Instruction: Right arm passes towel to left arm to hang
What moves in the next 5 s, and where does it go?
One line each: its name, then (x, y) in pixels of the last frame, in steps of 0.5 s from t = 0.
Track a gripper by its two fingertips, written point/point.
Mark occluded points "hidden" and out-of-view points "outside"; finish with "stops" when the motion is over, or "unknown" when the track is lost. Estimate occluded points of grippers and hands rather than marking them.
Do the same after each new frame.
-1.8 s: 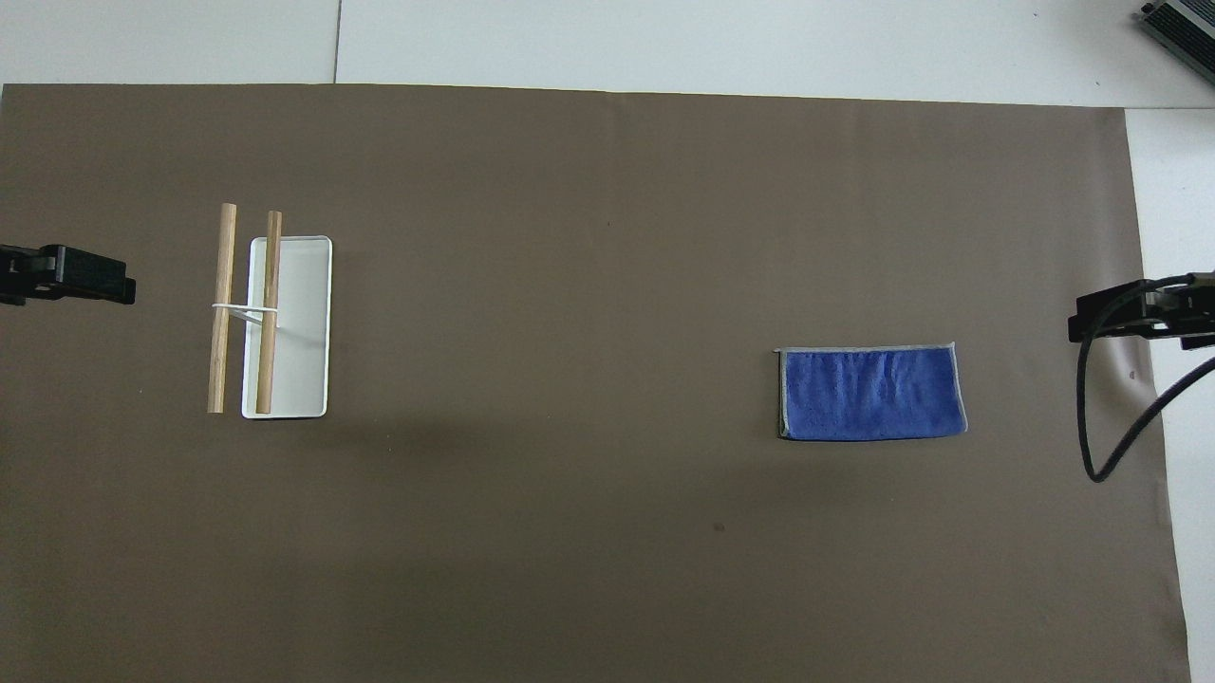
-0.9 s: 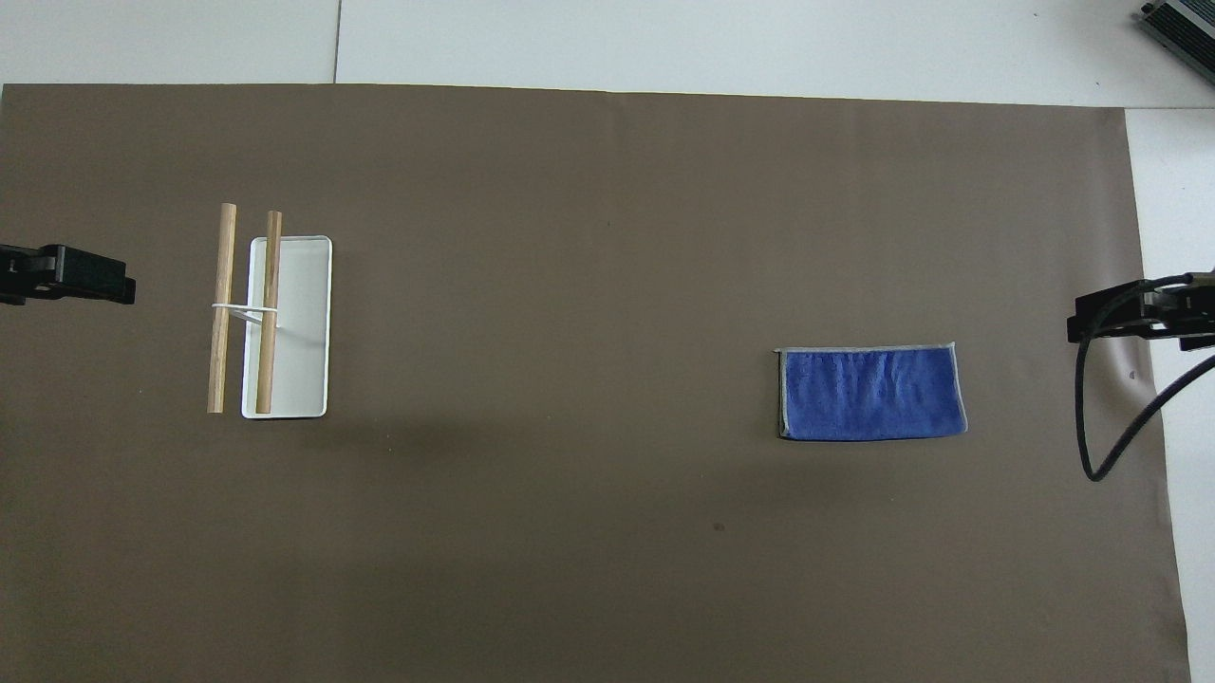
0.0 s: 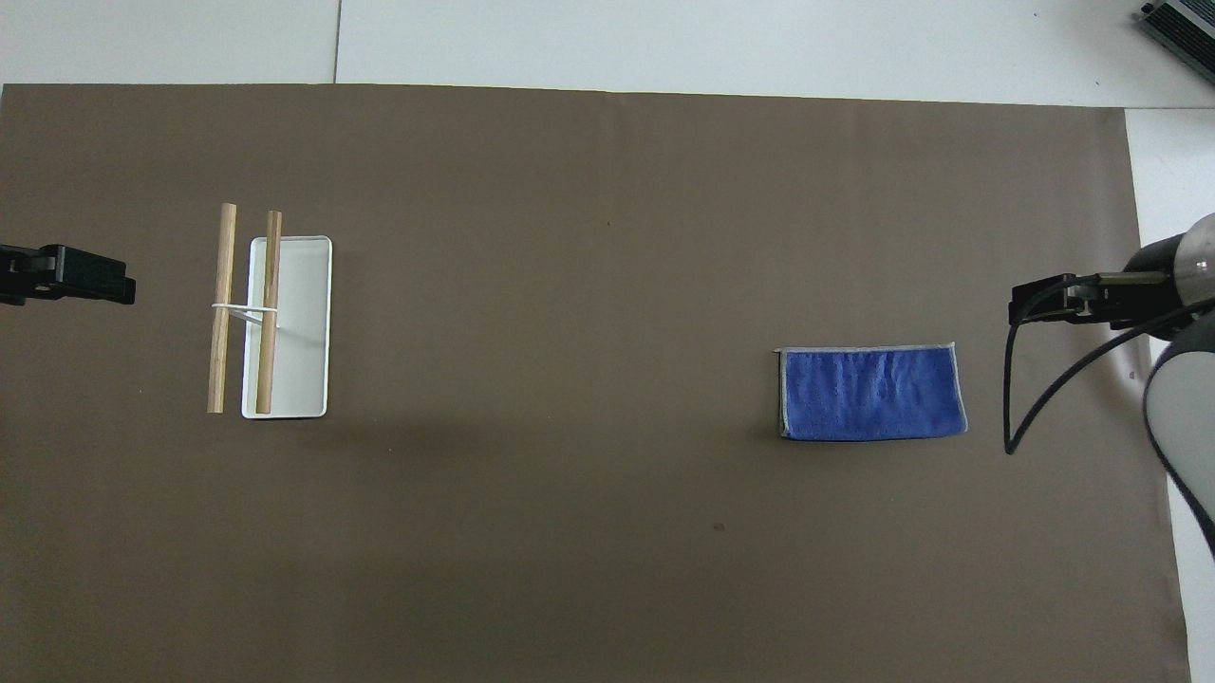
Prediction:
blue towel: (871, 393) (871, 393) (871, 393) (871, 393) (872, 390) (862, 374) (824, 328) (763, 281) (678, 253) (607, 247) (552, 249)
robot's left gripper: (125, 292)/(22, 295) (125, 292)/(22, 295) (125, 292)/(22, 295) (125, 293)/(23, 295) (124, 293)/(22, 295) (124, 293)/(22, 295) (124, 292)/(22, 295) (140, 272)/(40, 284) (224, 189)/(151, 242) (308, 159)/(269, 236) (369, 155)/(355, 240)
robot's right gripper: (1114, 317)/(1019, 312) (980, 312)/(903, 313) (920, 356)/(854, 356) (913, 378)/(850, 380) (907, 385)/(863, 385) (879, 372)/(876, 372) (848, 319)/(845, 319) (790, 275)/(787, 274) (709, 238)/(708, 236) (618, 240)/(617, 238) (566, 247)/(565, 244)

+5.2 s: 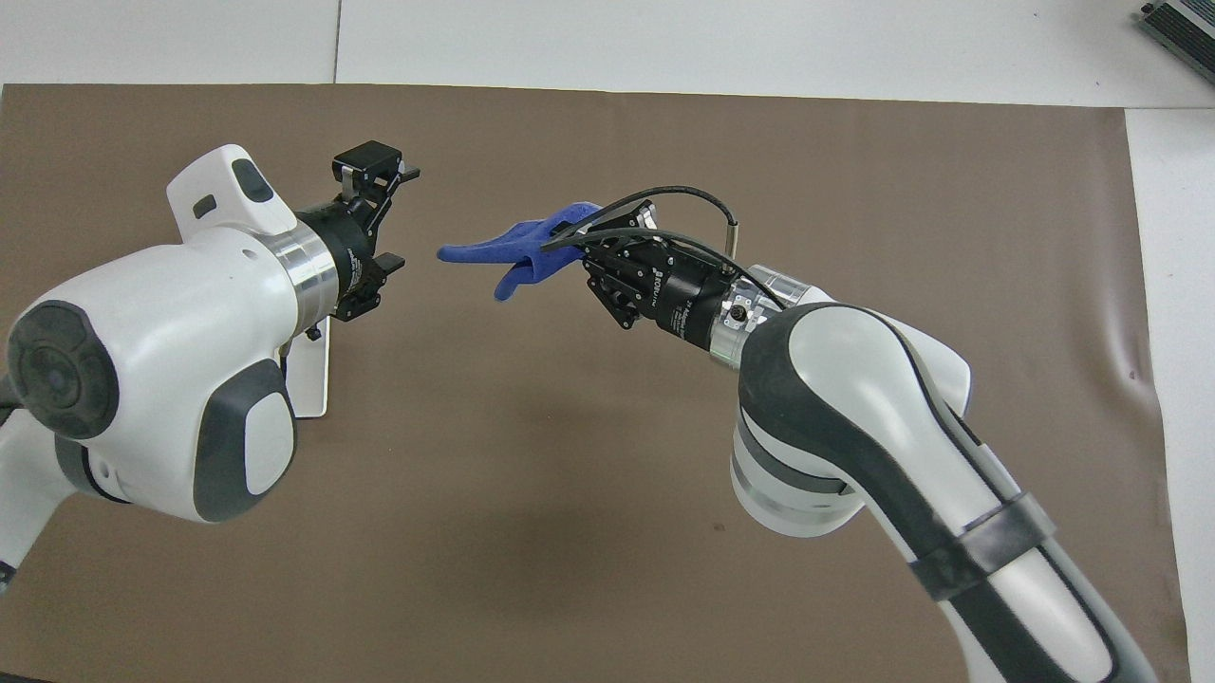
blue towel: (526, 247) (514, 249) (497, 259) (490, 264) (493, 262) (492, 259) (463, 251) (404, 247) (328, 269) (245, 273) (222, 265)
robot's left gripper: (407, 170)/(395, 253) (435, 192)/(424, 273) (433, 182)/(425, 265) (435, 182)/(427, 265) (446, 212)/(443, 237) (436, 220)/(436, 222) (403, 186)/(403, 188) (396, 182)/(396, 184) (289, 211)/(288, 213) (145, 221)/(145, 223) (111, 214)/(110, 216)
robot's right gripper: (556, 236)/(556, 233) (542, 237)/(542, 234) (522, 250)/(522, 247) (519, 252)/(519, 248) (519, 252)/(519, 248) (519, 252)/(519, 248) (550, 261)/(546, 221) (680, 257)/(641, 214) (832, 217)/(770, 203) (925, 218)/(852, 221) (1065, 236)/(976, 238)

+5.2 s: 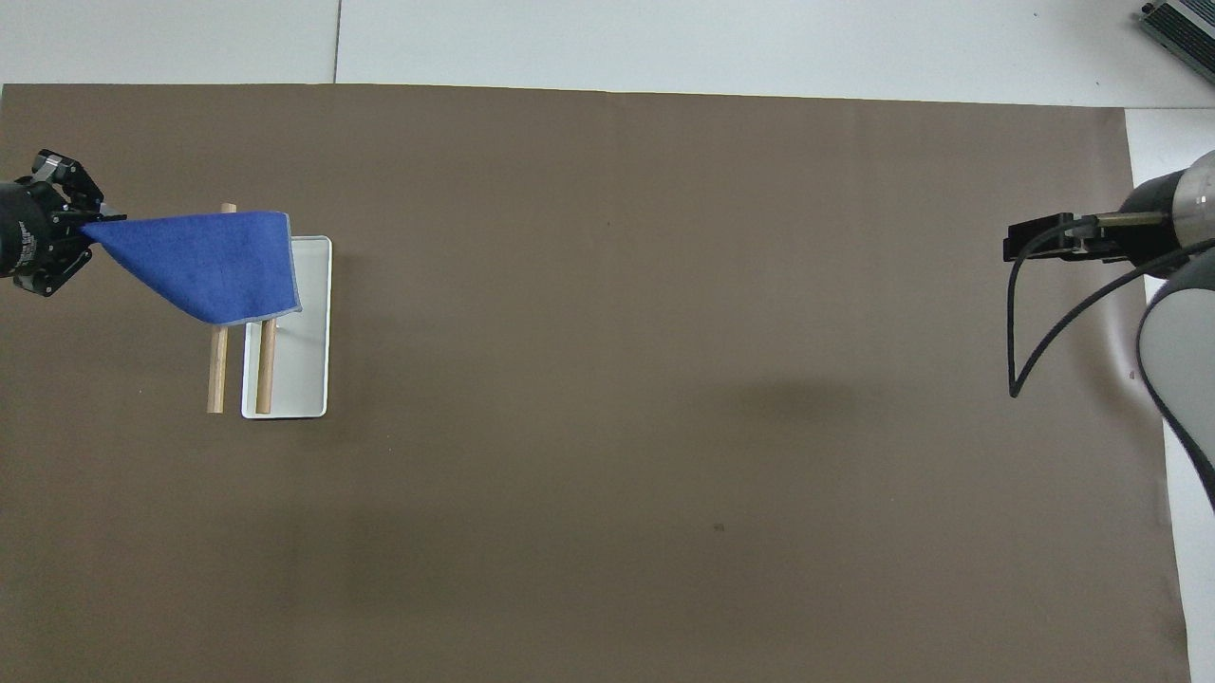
blue towel: (215, 262) (224, 264) (232, 266) (236, 266) (240, 265) (256, 270) stops
robot's left gripper: (114, 217)/(114, 219) (126, 223)/(126, 225) (144, 210)/(144, 211) (140, 218)/(140, 220) (142, 204)/(137, 234) (116, 182)/(112, 240) (104, 158)/(100, 218) (152, 169)/(127, 224) (142, 198)/(94, 245) (134, 256)/(67, 288) (123, 304)/(43, 319)
robot's right gripper: (1109, 252)/(1015, 251) (1165, 301)/(1065, 291) (1159, 307)/(1060, 297) (1156, 310)/(1058, 299) (1153, 312)/(1055, 302) (1156, 342)/(1056, 332) (1177, 342)/(1072, 335) stops

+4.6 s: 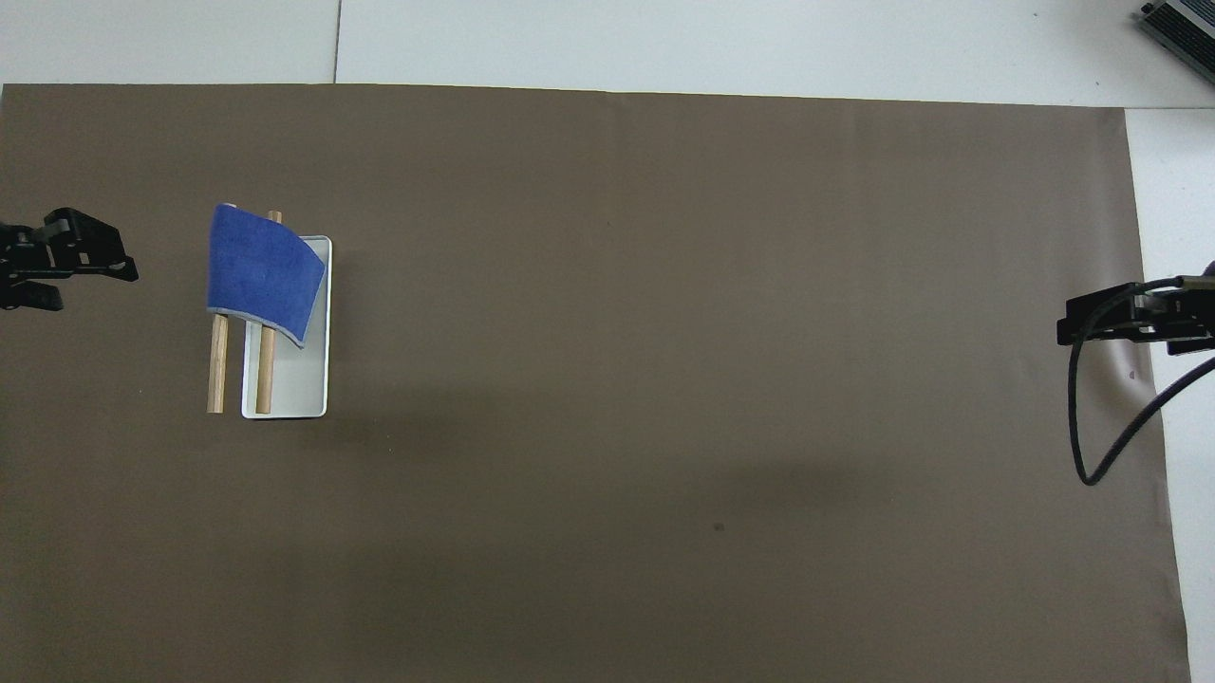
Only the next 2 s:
robot's left gripper: (127, 270)/(57, 299) (120, 306)/(34, 322) (123, 312)/(15, 330) (120, 307)/(12, 326) (120, 283)/(11, 300)

